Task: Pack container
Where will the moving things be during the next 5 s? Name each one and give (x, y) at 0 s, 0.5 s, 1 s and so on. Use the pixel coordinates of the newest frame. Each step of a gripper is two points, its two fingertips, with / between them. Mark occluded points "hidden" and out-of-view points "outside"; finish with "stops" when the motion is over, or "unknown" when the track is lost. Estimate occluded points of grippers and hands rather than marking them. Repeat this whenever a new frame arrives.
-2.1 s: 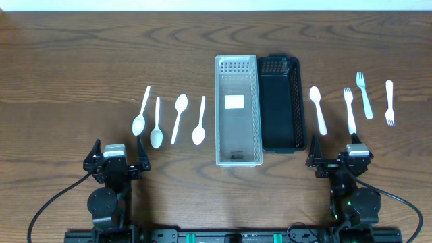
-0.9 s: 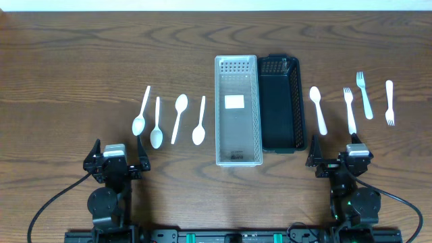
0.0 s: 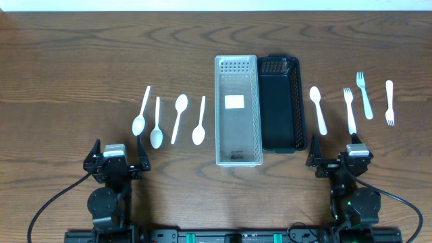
robot's right gripper: (314, 135)/(351, 134) (314, 134)/(352, 133) (351, 128)/(394, 138) (350, 119)/(395, 120) (343, 102)/(382, 102) (327, 105)/(359, 100) (313, 108)/(342, 100) (311, 112)/(340, 106) (309, 108)/(339, 104) (307, 109)/(336, 108) (317, 109)/(323, 108)

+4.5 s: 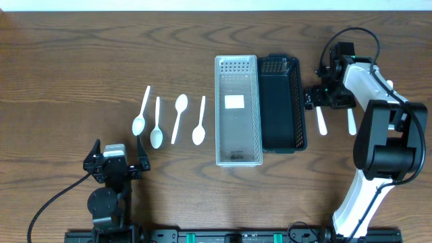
white plastic spoon: (318, 109) (320, 109) (325, 101) (334, 72) (288, 80) (275, 107) stops
robot's right gripper: (307, 109)/(336, 107) (316, 109)/(323, 108) (321, 112)/(322, 112) (328, 65)/(330, 65) (280, 76)/(281, 76) (266, 91)/(295, 92) (316, 84)/(352, 84) (339, 103)/(372, 103) (331, 114)/(361, 112) (330, 111)/(360, 110) (332, 114)/(362, 113)

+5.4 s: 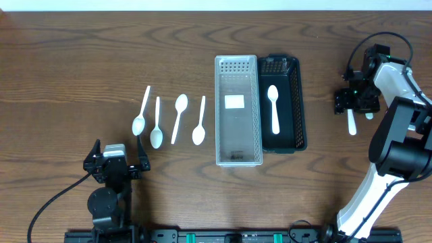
white plastic fork: (350, 111) (348, 109) (353, 95) hidden hidden hidden hidden hidden hidden hidden hidden
light blue plastic fork: (365, 95) (365, 95) (365, 95) (365, 95) (365, 95) (365, 95) (364, 95) (362, 95) (360, 95) (351, 64) (301, 68)
robot's right gripper: (336, 112)/(359, 112) (347, 110)/(349, 110) (352, 93)/(353, 93) (314, 73)/(319, 73) (315, 73)/(342, 75) (350, 99)/(381, 105) (350, 99)/(382, 100) (348, 104)/(370, 104) (359, 103)/(360, 103) (349, 62)/(351, 63) (287, 70)/(289, 69)

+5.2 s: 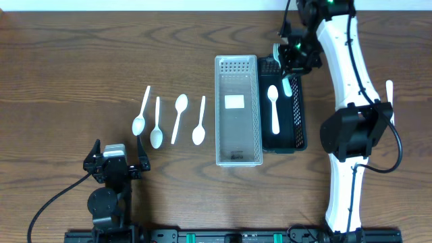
light blue plastic fork: (281, 70) (273, 87) (265, 102) stops
white plastic fork: (389, 103) (389, 103) (389, 103) (389, 103) (389, 103) (389, 103) (389, 103) (389, 104) (384, 89) (361, 71) (316, 86)
robot's right gripper: (280, 78)/(286, 78) (278, 78)/(309, 77) (372, 78)/(407, 83) (379, 93)/(412, 100) (380, 99)/(412, 106) (377, 102)/(407, 110) (380, 103)/(405, 108) (388, 103)/(390, 104) (390, 98)/(391, 98) (342, 61)/(343, 61) (288, 63)/(292, 63)

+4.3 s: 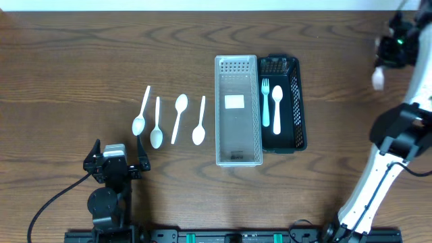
white plastic fork: (379, 65) (334, 80) (289, 95) (285, 103) stops
robot's right gripper: (376, 65)/(377, 65) (304, 60)/(307, 60) (280, 72)/(288, 73) (286, 72)/(315, 75) (331, 72)/(361, 78) (318, 91)/(342, 94) (327, 90)/(327, 90) (317, 87)/(317, 87) (304, 91)/(304, 91) (299, 93)/(299, 93) (298, 95)/(298, 95)

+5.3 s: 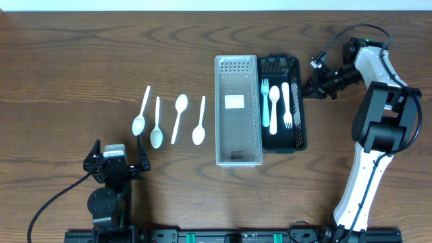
white plastic fork: hidden hidden hidden hidden hidden (306, 104) (321, 114) (330, 122) stops
robot's right gripper: (298, 96)/(298, 96) (297, 95)/(297, 95) (294, 95)/(294, 95) (295, 97)/(295, 97) (295, 97)/(295, 97) (297, 101)/(297, 101) (328, 110)/(328, 110) (347, 90)/(375, 97) (344, 70)/(374, 65) (341, 60)/(365, 77) (362, 91)/(379, 123)

